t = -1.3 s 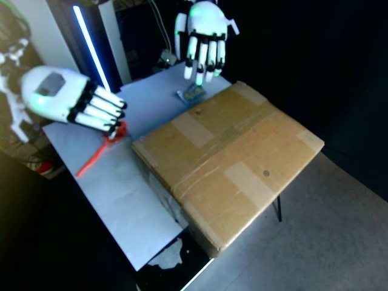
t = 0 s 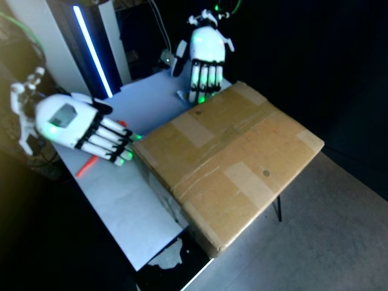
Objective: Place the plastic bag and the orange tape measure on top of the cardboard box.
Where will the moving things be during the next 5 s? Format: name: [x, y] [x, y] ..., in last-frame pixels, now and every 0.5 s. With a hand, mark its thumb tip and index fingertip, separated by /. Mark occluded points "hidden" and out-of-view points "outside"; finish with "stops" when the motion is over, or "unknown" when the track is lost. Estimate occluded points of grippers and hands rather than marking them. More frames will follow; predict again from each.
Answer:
orange tape measure: [107, 142] [104, 143] [103, 143] [107, 138] [107, 120] [108, 101] [115, 91] [151, 117] [177, 150] [190, 163] [204, 166]
small clear plastic bag: [192, 95] [193, 93] [195, 91] [198, 89] [203, 73] [208, 58] [215, 50] [229, 71] [237, 94] [234, 107] [229, 117]
left robot hand: [110, 110]/[140, 138] [111, 121]/[134, 140] [112, 129]/[130, 140] [118, 127]/[135, 133] [123, 106]/[143, 110] [128, 85]/[151, 86] [139, 73]/[165, 72] [175, 98]/[201, 97] [202, 130]/[226, 132] [211, 143]/[234, 148] [216, 142]/[241, 152]
right robot hand: [175, 75]/[192, 102] [182, 83]/[193, 102] [188, 89]/[194, 101] [190, 90]/[196, 98] [194, 75]/[201, 82] [198, 59]/[205, 66] [203, 51]/[211, 58] [217, 70]/[227, 80] [224, 92]/[234, 103] [225, 104]/[236, 116] [222, 110]/[241, 130]

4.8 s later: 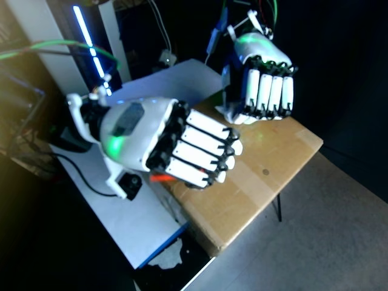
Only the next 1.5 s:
orange tape measure: [198, 166] [210, 164] [218, 161] [226, 159]
small clear plastic bag: [232, 113] [229, 119] [237, 118] [247, 116]
left robot hand: [216, 147]/[238, 153] [218, 134]/[247, 148] [222, 123]/[256, 137] [222, 118]/[259, 131]
right robot hand: [226, 109]/[238, 122] [218, 109]/[245, 132] [212, 107]/[251, 123] [209, 104]/[255, 115]

